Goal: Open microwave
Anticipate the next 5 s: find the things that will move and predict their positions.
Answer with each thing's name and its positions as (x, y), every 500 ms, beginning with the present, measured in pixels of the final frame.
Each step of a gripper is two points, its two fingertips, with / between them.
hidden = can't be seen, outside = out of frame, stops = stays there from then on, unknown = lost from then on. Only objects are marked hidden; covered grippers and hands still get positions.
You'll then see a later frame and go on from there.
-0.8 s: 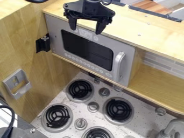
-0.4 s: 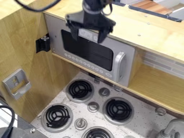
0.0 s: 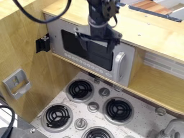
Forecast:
gray microwave door: (89, 51) (89, 51) (89, 51) (89, 51) (89, 51) (88, 53) (84, 56) (81, 59) stops
black robot gripper: (86, 50)/(108, 53) (95, 56)/(118, 60) (105, 61)/(127, 67) (108, 64)/(126, 69) (111, 65)/(121, 69) (106, 70)/(116, 73) (97, 77)/(107, 80) (84, 80)/(98, 86) (77, 75)/(98, 83) (84, 57)/(108, 65) (103, 57)/(125, 64)

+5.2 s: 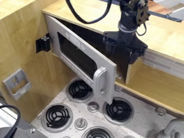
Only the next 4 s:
gray microwave door: (81, 59) (76, 62) (63, 71) (51, 76) (42, 79) (38, 81) (37, 82) (41, 79) (45, 77)
black robot gripper: (110, 57)/(131, 64) (98, 67)/(119, 73) (77, 76)/(99, 80) (56, 80)/(80, 81) (44, 80)/(68, 80) (39, 79)/(63, 79) (36, 79)/(60, 78) (42, 68)/(67, 69) (49, 54)/(74, 56)

